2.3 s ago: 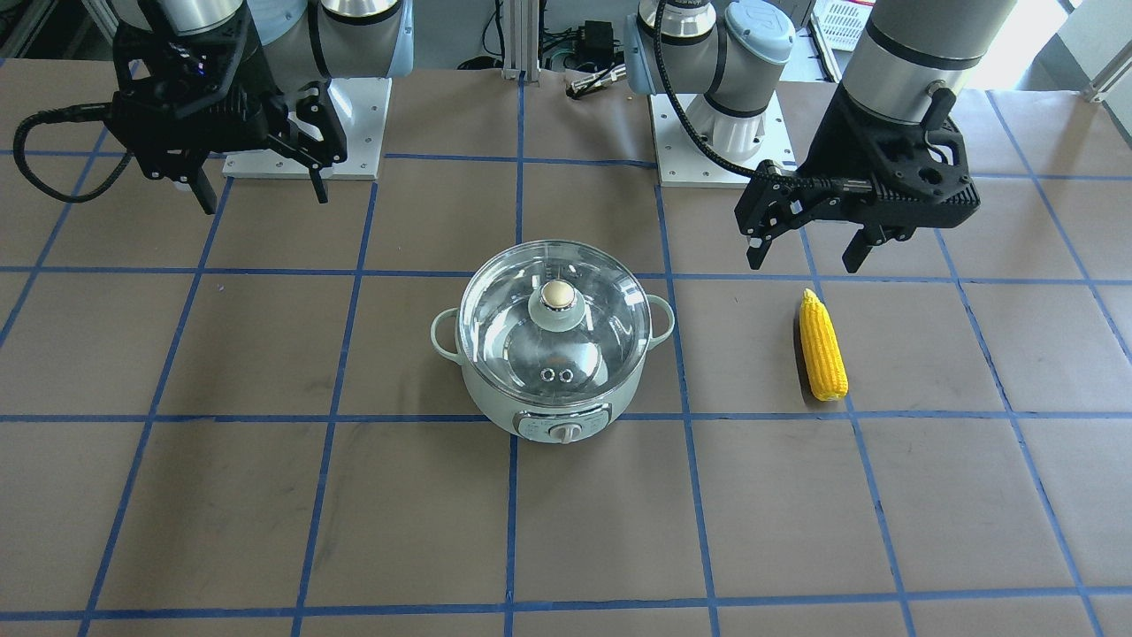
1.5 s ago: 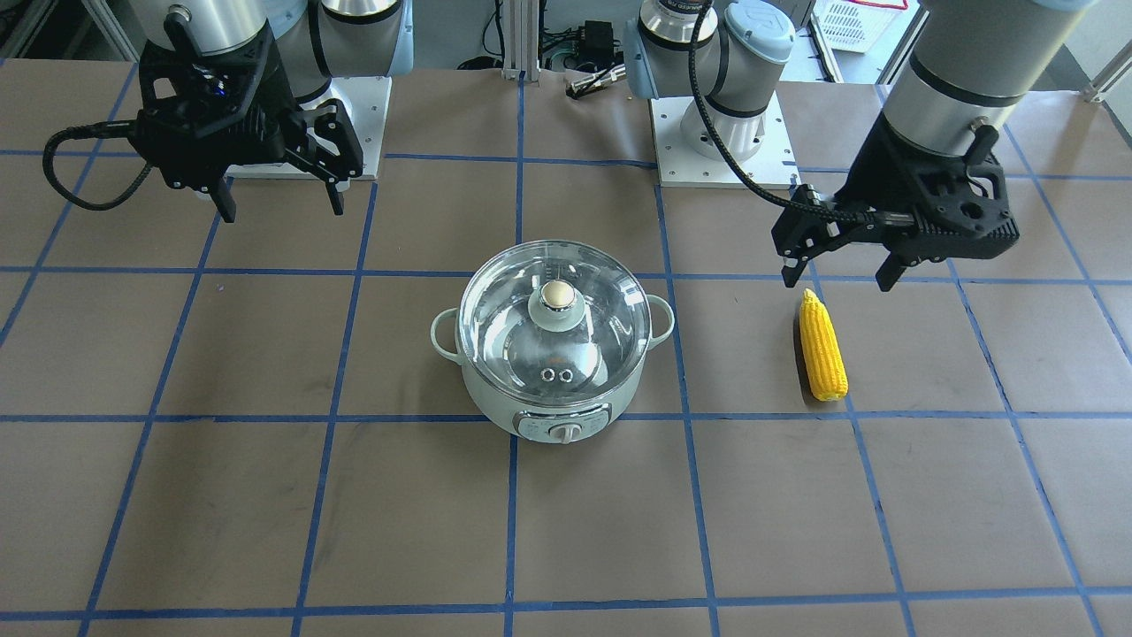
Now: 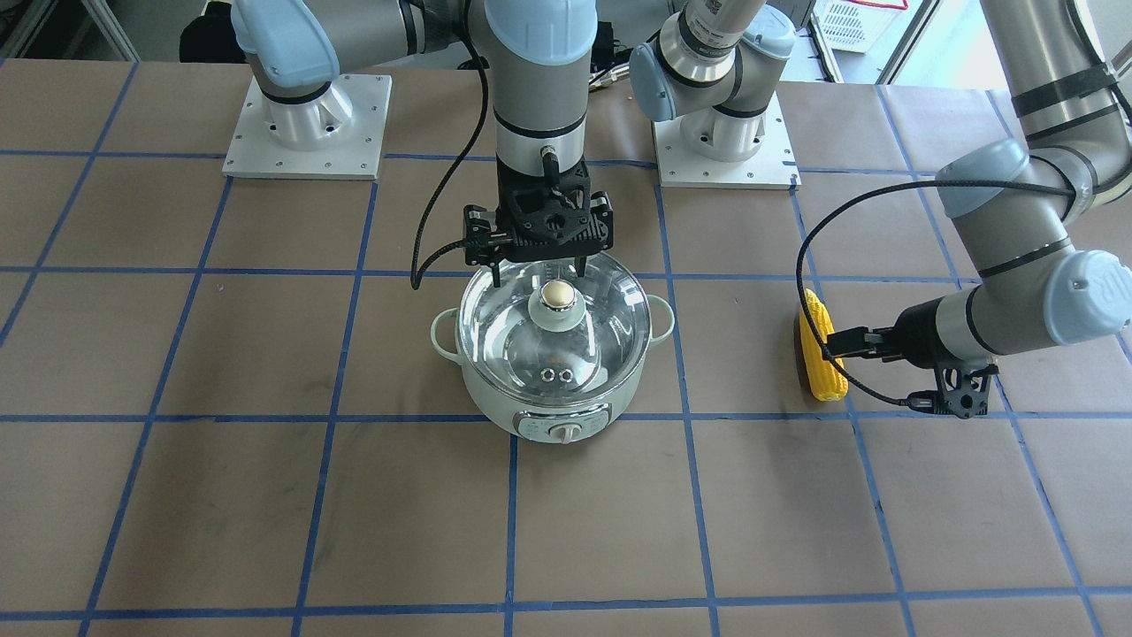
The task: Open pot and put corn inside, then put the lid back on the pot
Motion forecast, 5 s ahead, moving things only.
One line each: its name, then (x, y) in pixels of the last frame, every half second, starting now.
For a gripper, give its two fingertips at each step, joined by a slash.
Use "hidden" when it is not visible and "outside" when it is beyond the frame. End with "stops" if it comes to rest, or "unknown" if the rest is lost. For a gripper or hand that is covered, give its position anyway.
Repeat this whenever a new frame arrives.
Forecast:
glass pot lid with knob: (554, 318) (553, 320) (552, 321) (527, 325) (453, 334) (378, 342) (348, 343) (321, 343) (295, 343) stops
yellow corn cob: (823, 347) (819, 346) (816, 345) (819, 336) (833, 309) (848, 282) (765, 286) (673, 294) (580, 301) (567, 310) (555, 320)
robot's left gripper: (880, 354)/(826, 353) (858, 367)/(807, 366) (832, 359)/(784, 360) (817, 357)/(792, 358) (834, 328)/(808, 331) (856, 295)/(832, 299) (729, 283)/(702, 284) (626, 282)/(600, 282) (591, 315)/(565, 315) (571, 329)/(546, 329) (577, 332)/(538, 332)
robot's right gripper: (573, 278)/(495, 287) (588, 299)/(514, 302) (582, 312)/(521, 313) (575, 316)/(536, 318) (568, 315)/(526, 319) (404, 325)/(356, 331) (309, 328)/(259, 336) stops

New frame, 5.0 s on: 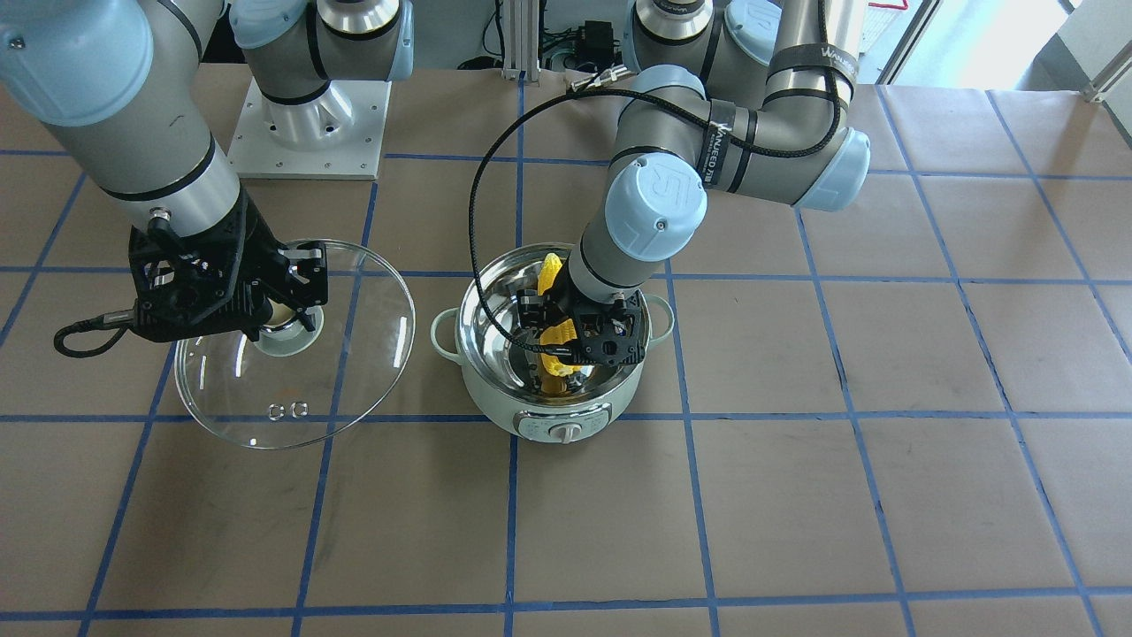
glass pot lid with knob: (295, 343) (324, 337) (366, 331) (443, 327) (520, 322) (549, 322) stops
yellow corn cob: (555, 318) (555, 335) (555, 347) stops
robot's left gripper: (575, 332)/(539, 332) (628, 331)/(560, 333) (749, 339)/(669, 341) (858, 325)/(766, 324) (863, 305)/(769, 309) (842, 282)/(752, 285) (833, 280)/(746, 284) stops
robot's right gripper: (306, 326)/(256, 334) (312, 325)/(262, 333) (379, 314)/(331, 318) (481, 298)/(436, 300) (555, 301)/(513, 302) (570, 309)/(530, 310) (572, 314)/(532, 315) (573, 320)/(534, 320) (574, 321)/(535, 321) (578, 319)/(539, 319) (577, 313)/(539, 313)

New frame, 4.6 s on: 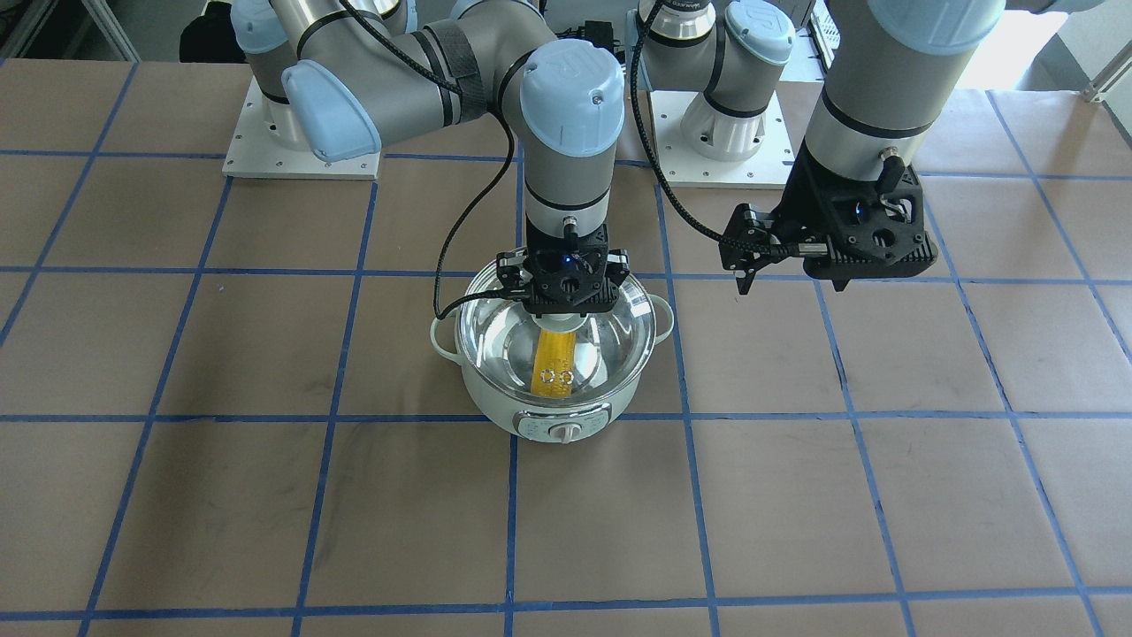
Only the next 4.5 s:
robot's left gripper: (831, 286)/(745, 289) (830, 286)/(745, 290) (830, 287)/(745, 291) (830, 288)/(744, 291) (829, 289)/(743, 293) (830, 292)/(744, 295) (810, 296)/(725, 295) stops
robot's right gripper: (579, 318)/(540, 318) (576, 311)/(537, 311) (574, 308)/(536, 309) (575, 310)/(534, 311) (580, 308)/(506, 311) (422, 292)/(330, 306) (312, 248)/(205, 265) (307, 244)/(200, 260) stops

